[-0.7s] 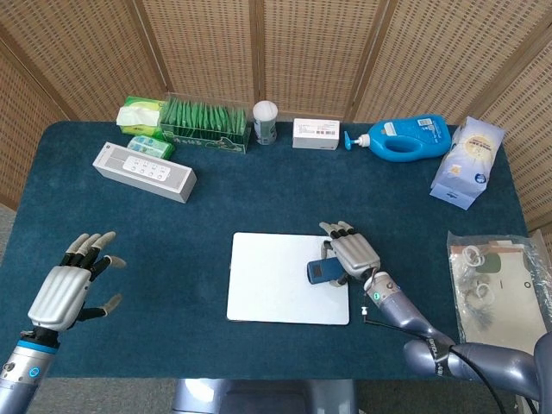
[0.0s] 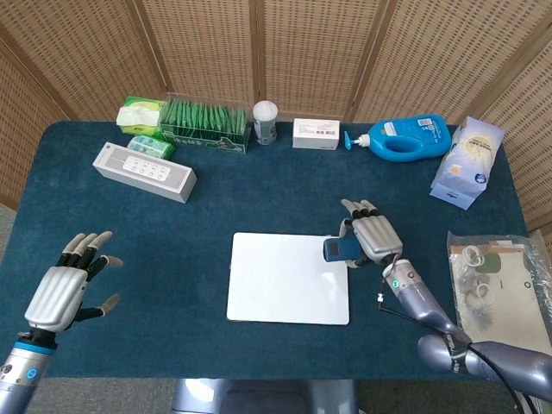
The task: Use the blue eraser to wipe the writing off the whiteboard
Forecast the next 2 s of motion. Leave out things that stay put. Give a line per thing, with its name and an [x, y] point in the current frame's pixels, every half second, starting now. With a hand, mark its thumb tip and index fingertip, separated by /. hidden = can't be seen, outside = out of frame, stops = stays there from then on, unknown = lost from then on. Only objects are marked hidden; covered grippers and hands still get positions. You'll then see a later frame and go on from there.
blue eraser: [346, 248] [372, 245] [372, 251] stops
left robot hand: [118, 295]/[122, 263] [104, 298]/[108, 265] [96, 299]/[97, 259] [86, 297]/[84, 250] [74, 295]/[68, 247]
right robot hand: [348, 263]/[341, 237] [373, 258]/[366, 223] [380, 254]/[373, 201] [411, 257]/[410, 208] [446, 270]/[448, 223]

